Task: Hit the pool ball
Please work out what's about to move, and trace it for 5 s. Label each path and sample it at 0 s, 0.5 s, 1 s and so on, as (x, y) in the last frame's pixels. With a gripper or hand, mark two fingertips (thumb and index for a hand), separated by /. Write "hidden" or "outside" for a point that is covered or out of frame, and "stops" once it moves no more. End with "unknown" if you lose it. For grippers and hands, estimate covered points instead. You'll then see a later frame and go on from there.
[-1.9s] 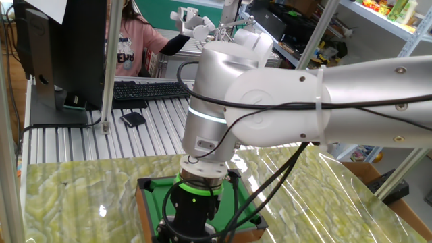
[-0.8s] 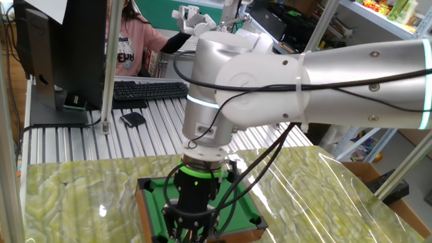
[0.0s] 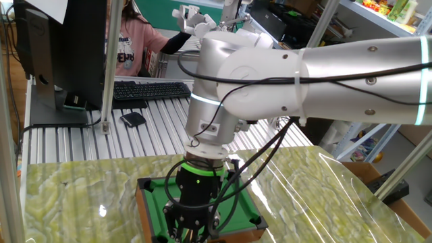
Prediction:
wooden cue stick: (188, 228) hidden hidden hidden (198, 226) (198, 224) (200, 223) (194, 218) (189, 212) (182, 208) (183, 208)
black robot gripper: (182, 242)/(190, 242) outside outside outside (190, 242)/(198, 242) (190, 242)/(198, 242) (191, 242)/(199, 242) (188, 242)/(196, 242) (184, 241)/(192, 242) (180, 241)/(188, 242) (180, 241)/(188, 242)

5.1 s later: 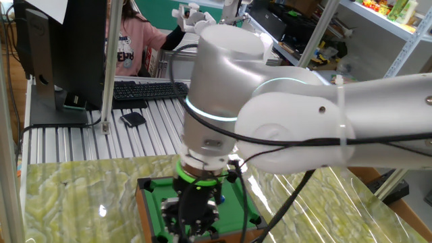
wooden cue stick: (183, 208) (188, 202) (187, 199) (186, 201) (187, 202) (186, 201) (186, 201) (186, 201) (186, 201) (187, 201) (183, 203)
black robot gripper: (180, 241)/(188, 242) (187, 239)/(195, 240) (185, 236)/(193, 237) (185, 238)/(193, 238) (186, 239)/(194, 239) (186, 238)/(194, 239) (184, 238)/(192, 239) (184, 238)/(192, 239) (183, 238)/(192, 239) (182, 238)/(193, 239) (180, 239)/(196, 239)
operator's hand: (185, 15)/(190, 11) (187, 17)/(192, 14) (186, 18)/(192, 15) (187, 20)/(193, 16) (188, 21)/(193, 18) stops

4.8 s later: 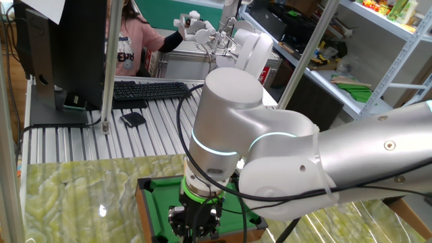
wooden cue stick: (186, 201) (179, 205) stops
black robot gripper: (181, 238)/(194, 239) (179, 239)/(199, 240) (180, 238)/(202, 239) (190, 236)/(203, 238) (198, 235)/(205, 237) (203, 235)/(209, 237) (209, 237)/(214, 239) (210, 238)/(215, 240) (208, 238)/(213, 240) (203, 235)/(209, 237) (200, 234)/(206, 236)
operator's hand: (186, 24)/(192, 20) (186, 24)/(192, 20) (187, 22)/(193, 18) (189, 20)/(195, 16) (191, 18)/(196, 14) (193, 18)/(199, 14) (195, 18)/(201, 15) (196, 18)/(201, 15) (193, 17)/(198, 14) stops

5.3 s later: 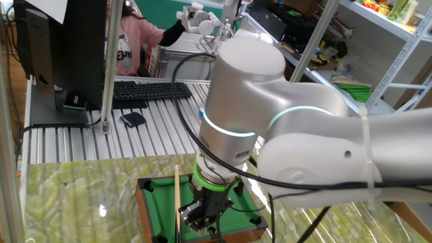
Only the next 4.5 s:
black robot gripper: (198, 234)/(204, 236) (198, 233)/(203, 235) (197, 233)/(203, 235) (198, 232)/(203, 234) (203, 230)/(208, 232) (218, 225)/(223, 227) (228, 221)/(233, 223) (231, 220)/(236, 222) stops
operator's hand: (190, 15)/(195, 11) (185, 14)/(190, 10) (178, 12)/(183, 9) (175, 11)/(180, 8) (176, 11)/(182, 7) (184, 12)/(189, 8) (190, 14)/(195, 11) stops

